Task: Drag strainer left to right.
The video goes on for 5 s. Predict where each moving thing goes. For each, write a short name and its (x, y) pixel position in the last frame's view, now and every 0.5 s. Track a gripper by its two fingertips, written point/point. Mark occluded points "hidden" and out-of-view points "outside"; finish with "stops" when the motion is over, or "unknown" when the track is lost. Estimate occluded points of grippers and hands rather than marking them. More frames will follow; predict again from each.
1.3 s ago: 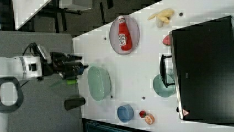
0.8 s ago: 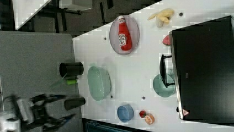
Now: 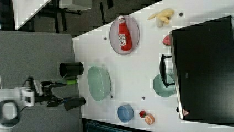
green oval strainer: (99, 83) (99, 83) (99, 83) (99, 83) (100, 82) (100, 82) (103, 81) (108, 81) (114, 79) (121, 77) (127, 76)
black robot gripper: (67, 85)/(71, 98) (79, 81)/(82, 94) (91, 78)/(93, 90) (96, 76)/(98, 88) (99, 74)/(101, 87) (102, 72)/(104, 86) (105, 71)/(107, 86) (110, 72)/(112, 88) (117, 70)/(119, 86) (125, 66)/(126, 83) (132, 66)/(133, 83)

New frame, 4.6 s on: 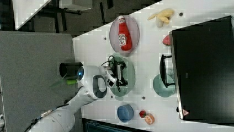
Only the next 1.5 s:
green oval strainer: (122, 76) (128, 76) (134, 77) (139, 77)
black robot gripper: (125, 66)/(127, 83) (133, 66)/(134, 83) (140, 65)/(141, 83) (146, 65)/(147, 84)

